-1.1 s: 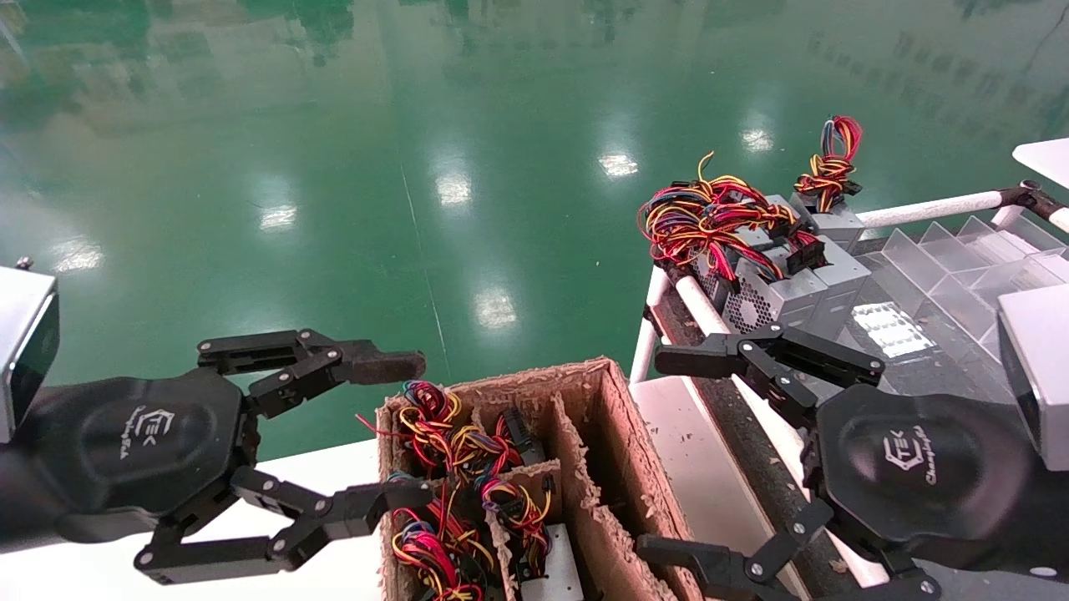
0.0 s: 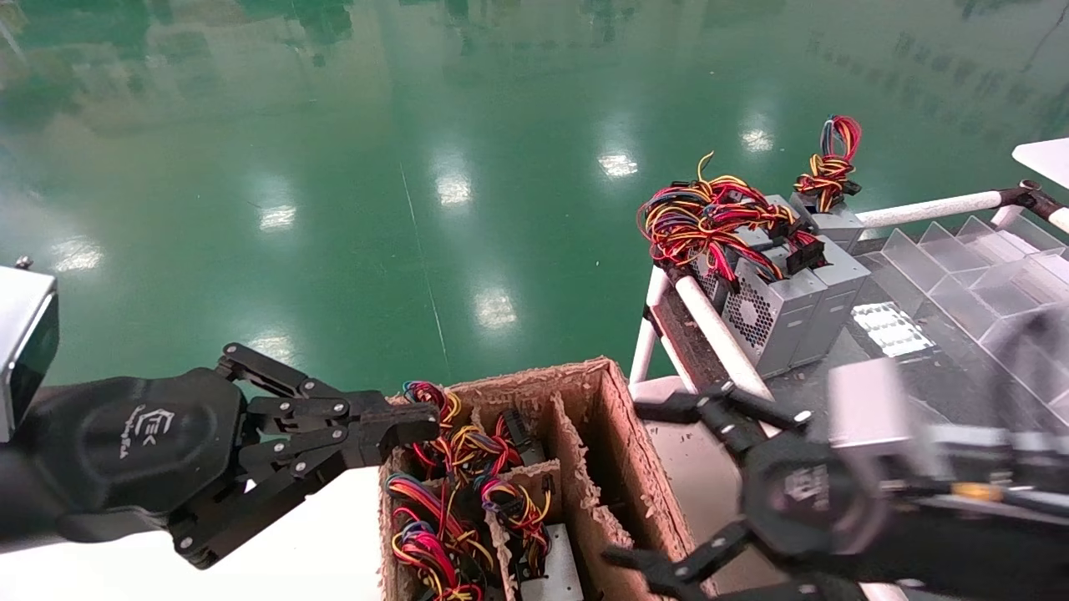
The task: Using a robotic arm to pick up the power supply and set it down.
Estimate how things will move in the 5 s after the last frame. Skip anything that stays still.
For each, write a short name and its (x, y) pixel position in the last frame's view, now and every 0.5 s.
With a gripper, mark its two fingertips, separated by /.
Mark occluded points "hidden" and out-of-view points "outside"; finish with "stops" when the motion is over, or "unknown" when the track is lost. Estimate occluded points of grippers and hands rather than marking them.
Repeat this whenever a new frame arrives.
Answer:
grey power supply with bundled cables: (543, 564) (543, 564) (543, 564) (543, 564) (544, 563) (563, 513) (692, 305) (885, 164) (972, 206) (953, 290) (919, 319)
robot's left gripper: (440, 429)/(440, 418) (440, 435)/(440, 412) (434, 468)/(433, 385) (415, 508)/(417, 357) (403, 526)/(408, 347) stops
robot's right gripper: (602, 549)/(624, 436) (525, 565)/(555, 476) (495, 548)/(523, 478) (487, 524)/(502, 489) (492, 505)/(498, 493) (555, 409)/(559, 400) (738, 121)/(745, 113) outside outside (1060, 126)/(1067, 125) (978, 176)/(984, 175)

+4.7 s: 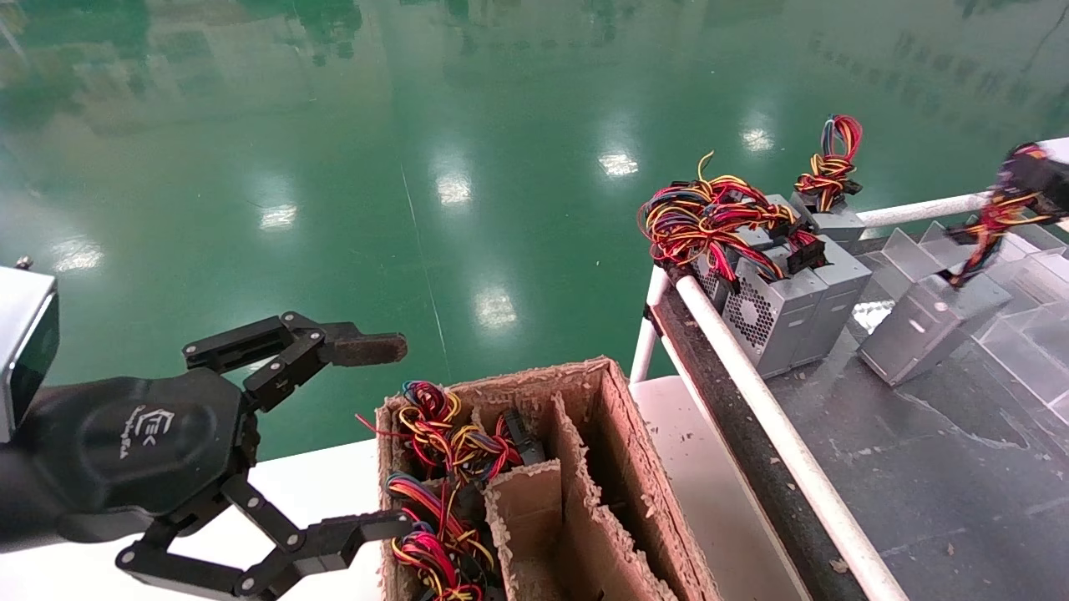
grey power supply with bundled cables: (939, 316) (906, 322) (873, 329) (852, 331) (877, 319) (890, 307) (880, 294) (855, 277) stops
robot's right gripper: (1016, 156)/(1023, 156) (964, 180)/(970, 179) (908, 183)/(913, 181) (912, 172)/(917, 170) (929, 164)/(935, 163) (922, 161)/(928, 160) (872, 149)/(878, 148) (834, 147)/(840, 145) (846, 156)/(851, 155) (854, 157)/(867, 154) (867, 152)/(900, 143)

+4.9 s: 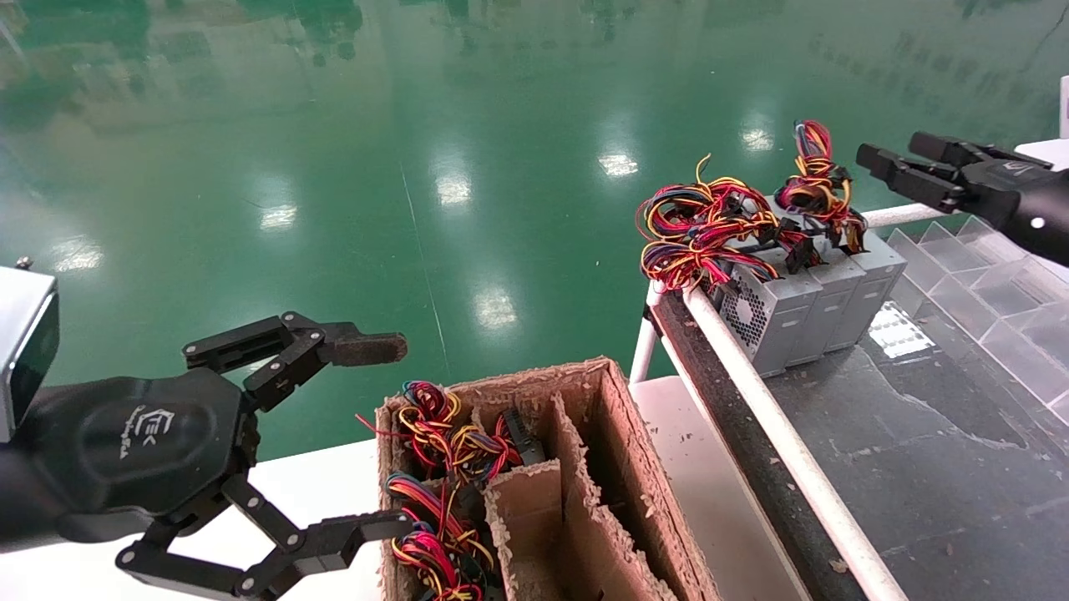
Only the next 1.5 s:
robot's right gripper: (864, 154)/(892, 147) (859, 144)/(908, 126) (812, 165)/(864, 128) (746, 238)/(787, 177)

